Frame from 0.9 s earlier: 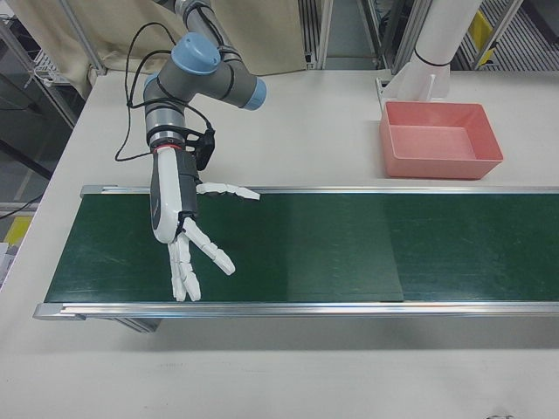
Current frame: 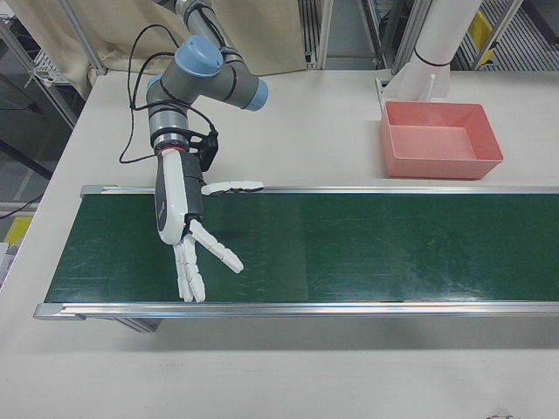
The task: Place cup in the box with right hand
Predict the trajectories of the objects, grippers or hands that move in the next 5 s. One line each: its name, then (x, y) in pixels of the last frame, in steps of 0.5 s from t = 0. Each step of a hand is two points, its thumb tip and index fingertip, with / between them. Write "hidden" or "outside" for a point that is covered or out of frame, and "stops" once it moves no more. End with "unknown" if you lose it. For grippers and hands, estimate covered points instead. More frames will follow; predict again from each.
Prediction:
blue plastic cup: hidden hidden hidden hidden hidden hidden (501, 232) (451, 231) (392, 231) (342, 231) (301, 230)
white five-fingered robot hand: (263, 185)/(241, 270) (265, 185)/(245, 269) (266, 184)/(249, 269) (268, 184)/(253, 269) (271, 187)/(255, 269) (273, 189)/(256, 269) (276, 195)/(261, 270) (281, 206)/(268, 271) (286, 198)/(275, 268) (289, 199)/(282, 261) (291, 209)/(290, 252)

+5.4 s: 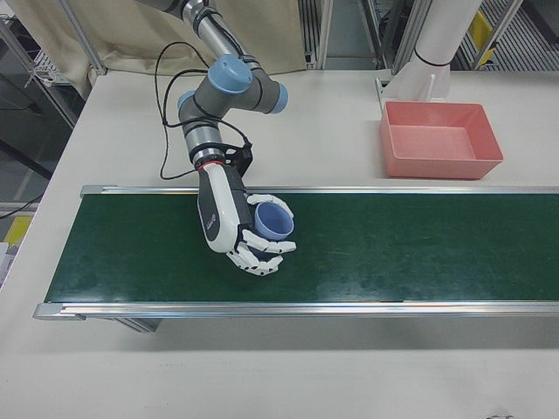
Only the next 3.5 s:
blue plastic cup: (273, 229) (306, 191) (355, 152) (408, 114) (438, 94) (425, 109) (413, 124) (406, 132)
white five-fingered robot hand: (292, 216)/(295, 246) (319, 173)/(338, 205) (365, 133)/(389, 163) (417, 94)/(442, 120) (451, 70)/(476, 94) (451, 73)/(477, 102) (451, 76)/(478, 110) (452, 78)/(479, 114)

